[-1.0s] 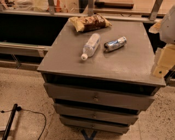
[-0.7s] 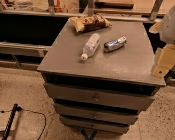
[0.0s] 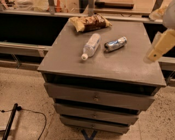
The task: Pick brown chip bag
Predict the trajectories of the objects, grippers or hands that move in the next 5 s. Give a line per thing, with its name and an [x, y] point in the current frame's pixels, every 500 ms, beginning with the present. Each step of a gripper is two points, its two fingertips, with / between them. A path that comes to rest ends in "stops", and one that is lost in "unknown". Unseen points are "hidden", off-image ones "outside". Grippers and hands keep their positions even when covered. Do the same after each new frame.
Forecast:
robot gripper with yellow fingers: [146, 61]/[150, 18] [129, 38]/[137, 2] [105, 23]/[112, 0] [102, 22]/[109, 0] [99, 22]/[105, 0] [91, 20]/[97, 0] [86, 19]/[92, 0] [84, 24]/[90, 2] [81, 28]/[88, 7] [81, 31]/[87, 11] [82, 33]/[87, 14]

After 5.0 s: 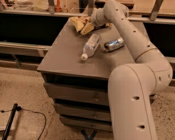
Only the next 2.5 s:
brown chip bag: [90, 23] [90, 23] [89, 23] [90, 22] [91, 18] [92, 14]
robot gripper with yellow fingers: [82, 33]/[87, 14] [84, 32]/[87, 17] [86, 30]/[88, 19] [88, 27]/[89, 19] [92, 17]/[92, 11] [94, 10]/[94, 4]

